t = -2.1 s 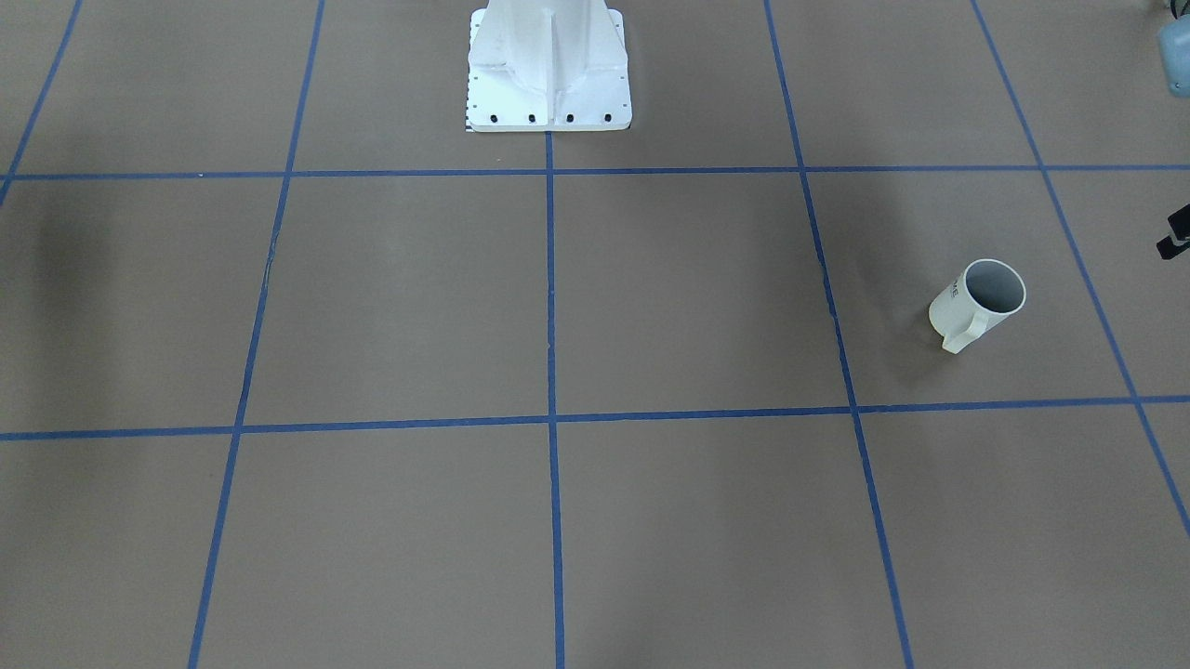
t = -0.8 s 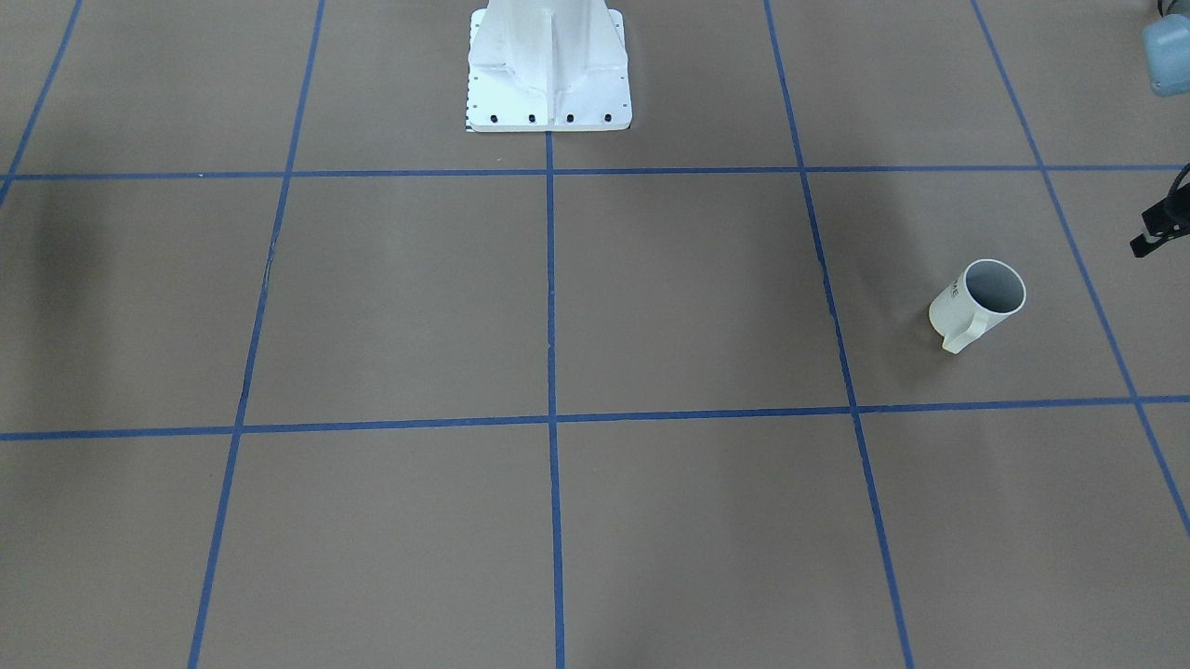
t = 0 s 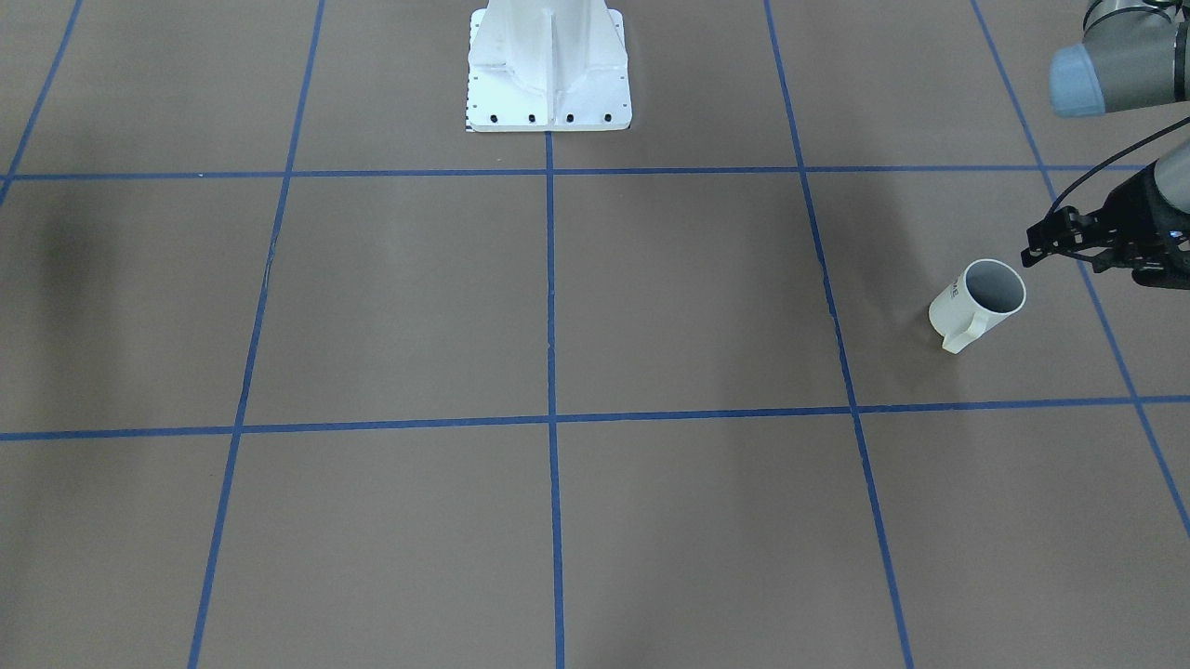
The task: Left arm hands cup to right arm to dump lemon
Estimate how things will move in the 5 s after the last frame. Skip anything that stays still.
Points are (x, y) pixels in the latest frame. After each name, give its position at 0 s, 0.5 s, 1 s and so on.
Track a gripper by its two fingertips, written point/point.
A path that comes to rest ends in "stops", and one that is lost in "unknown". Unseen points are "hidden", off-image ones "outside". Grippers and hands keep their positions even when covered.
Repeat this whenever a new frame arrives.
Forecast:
white cup with handle: (976, 305) (976, 305) (976, 305) (976, 305) (950, 313) (921, 323) (785, 346) (650, 374) (530, 398) (528, 398) (523, 385)
robot's left gripper: (1093, 267)/(1027, 261) (1075, 269)/(1010, 263) (1065, 278)/(1001, 270) (1059, 297)/(998, 288) (1028, 298)/(995, 293) (967, 311)/(964, 311) (805, 322)/(803, 322) (630, 346)/(627, 347) (558, 364)/(555, 366) stops
robot's right gripper: outside outside outside outside outside outside outside (93, 358)/(9, 392) (267, 333)/(194, 379) (409, 307)/(338, 353) (492, 278)/(426, 316)

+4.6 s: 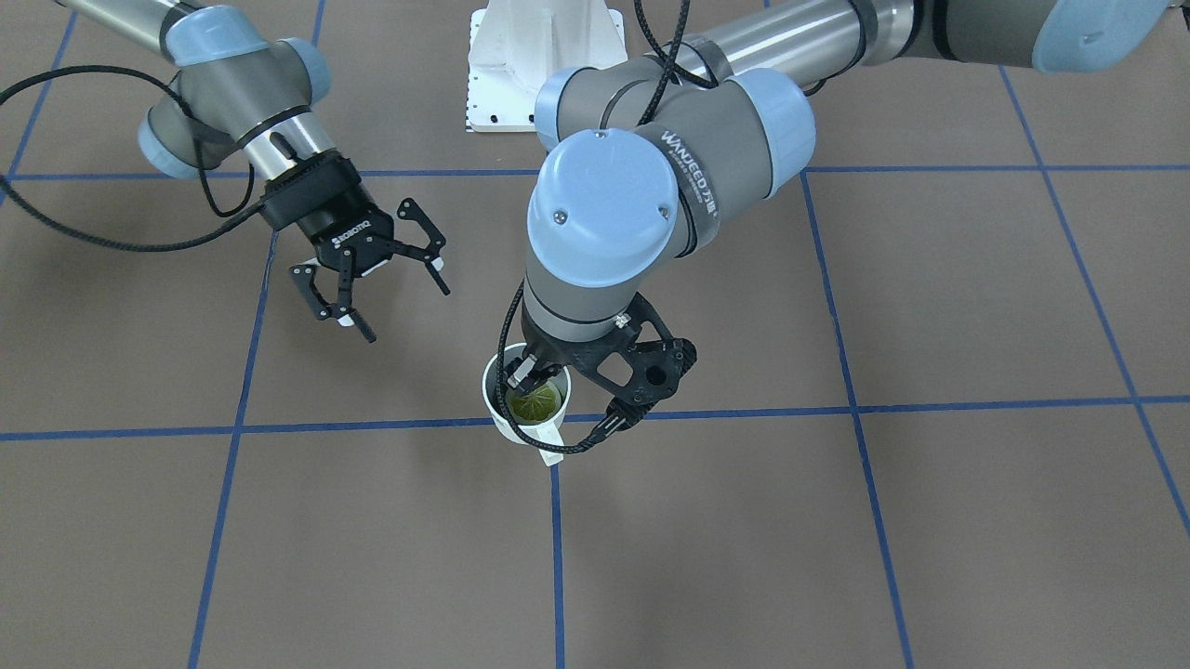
white cup with handle: (528, 398) (521, 379) (513, 361) (503, 342) (490, 322) (479, 297) (475, 288) (449, 282) (352, 281) (255, 279) (113, 309)
yellow-green lemon: (534, 400) (527, 380) (520, 361) (510, 343) (496, 326) (484, 301) (480, 292) (478, 286) hidden hidden hidden
robot's left gripper: (555, 362)/(552, 364) (561, 356)/(559, 358) (548, 325)/(546, 327) (532, 306)/(530, 309) (519, 287)/(517, 289) (509, 263)/(507, 265) (504, 248)/(501, 250) (511, 239)/(491, 255) (558, 200)/(486, 247) (589, 210)/(516, 257) (591, 214)/(518, 260)
robot's right gripper: (444, 298)/(374, 342) (505, 275)/(439, 311) (517, 282)/(443, 317) (516, 283)/(437, 317) (516, 288)/(436, 321) (516, 290)/(437, 322) (516, 290)/(438, 323) (518, 290)/(447, 320) (503, 280)/(433, 313) (346, 279)/(281, 315) (125, 334)/(62, 367)

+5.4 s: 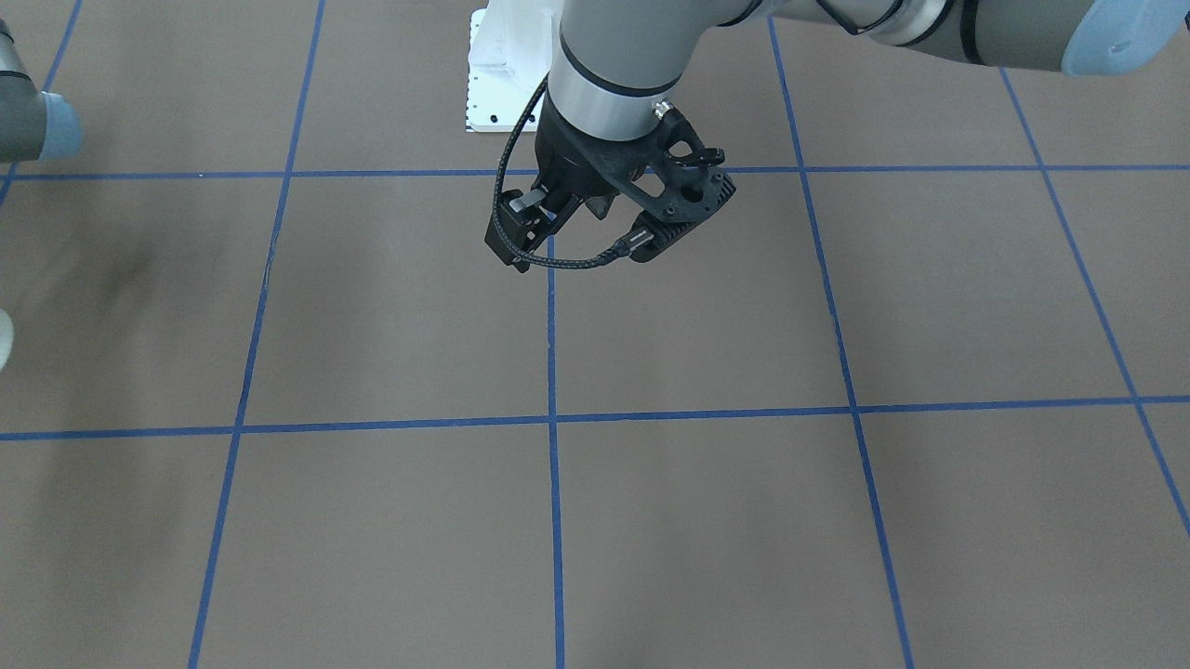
robot's left gripper: (592, 216)/(520, 262) (604, 229)/(534, 277) (600, 229)/(528, 275) (595, 230)/(517, 272) (591, 231)/(506, 270) (598, 228)/(508, 264) (602, 224)/(511, 261) (608, 222)/(516, 260) stops

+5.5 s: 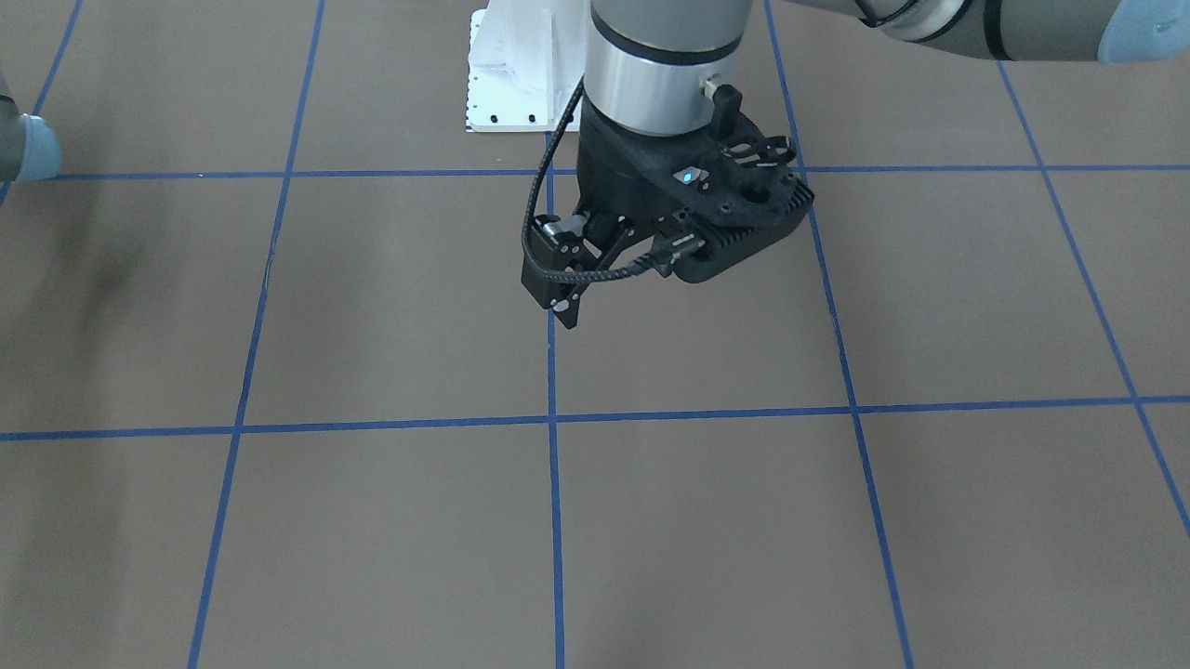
white cup with handle: hidden hidden hidden (388, 371) (474, 350) (500, 329) (503, 322) (505, 317) (506, 312) stops
robot's left gripper: (655, 273)/(567, 318) (695, 320)/(610, 370) (663, 318)/(577, 362) (636, 307)/(548, 347) (611, 282)/(526, 320) (586, 261)/(513, 292) (567, 263)/(520, 283) (564, 262)/(519, 281) (558, 264)/(521, 279) (550, 266)/(526, 276) (537, 268)/(534, 269)
robot's right gripper: outside (83, 382)/(132, 406) (306, 384)/(275, 422) (439, 378)/(368, 418) (518, 359)/(447, 394) (546, 338)/(475, 370) (549, 330)/(475, 360) (553, 323)/(480, 355) (554, 319)/(481, 351) stops

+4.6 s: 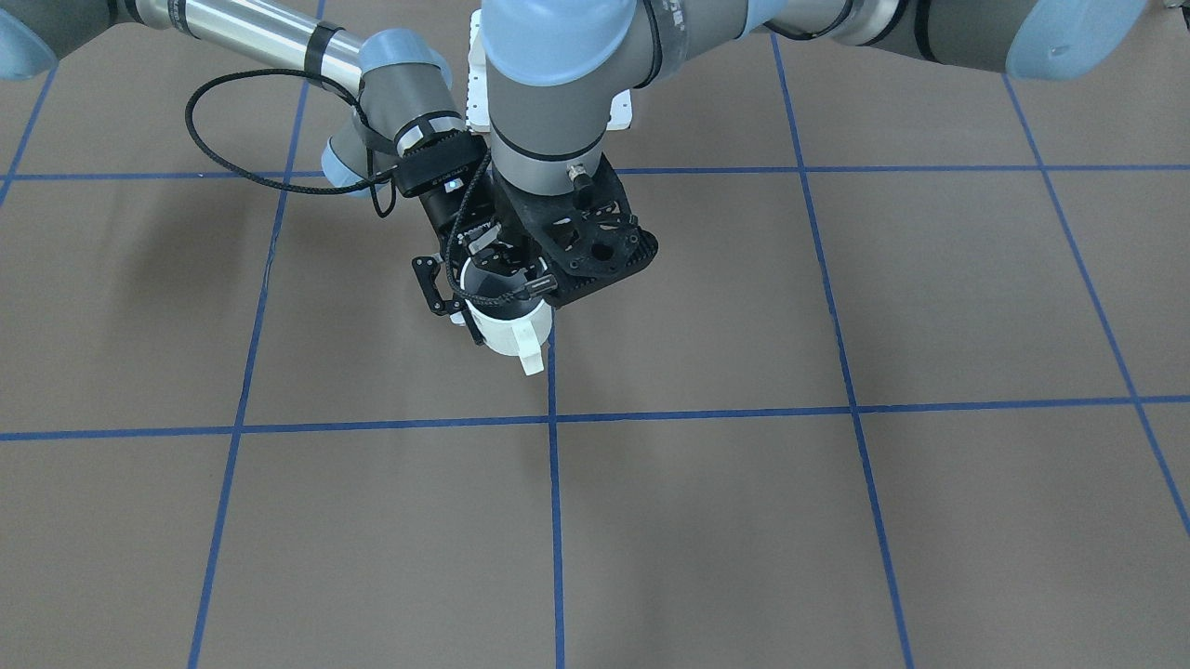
white cup with handle: (508, 307) (499, 303) (509, 301) (562, 300) (684, 284) (848, 260) (898, 264) (940, 270) (965, 273) stops
robot's left gripper: (549, 266)/(528, 275) (536, 266)/(532, 268) (535, 264)/(531, 265) (579, 262)/(575, 264) (748, 257)/(745, 258) (890, 245)/(887, 244) (975, 246)/(971, 245) (1000, 257)/(998, 256) (1019, 265)/(994, 260) (1143, 280)/(1068, 273) outside/(1167, 305)
robot's right gripper: (556, 313)/(482, 346) (555, 310)/(478, 345) (556, 305)/(481, 340) (535, 315)/(459, 348) (441, 351)/(360, 384) (269, 413)/(187, 450) (110, 421)/(14, 455) (44, 354)/outside (41, 323)/outside outside outside

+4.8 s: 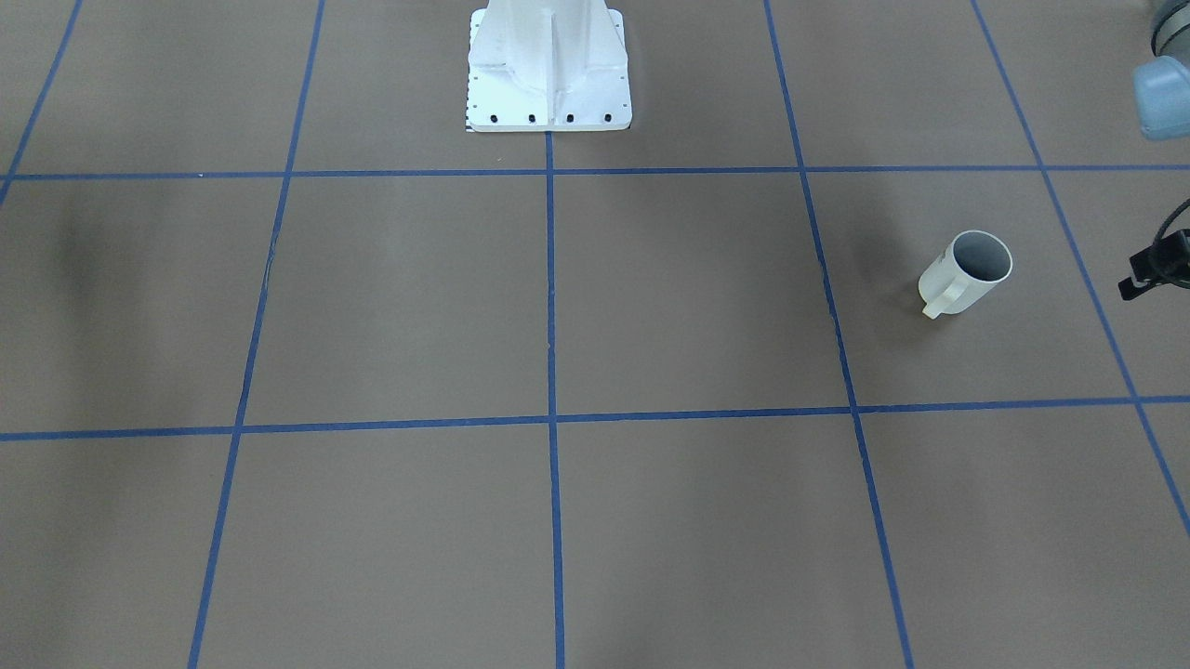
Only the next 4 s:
robot's left gripper: outside/(1124, 292) outside outside outside outside outside stops

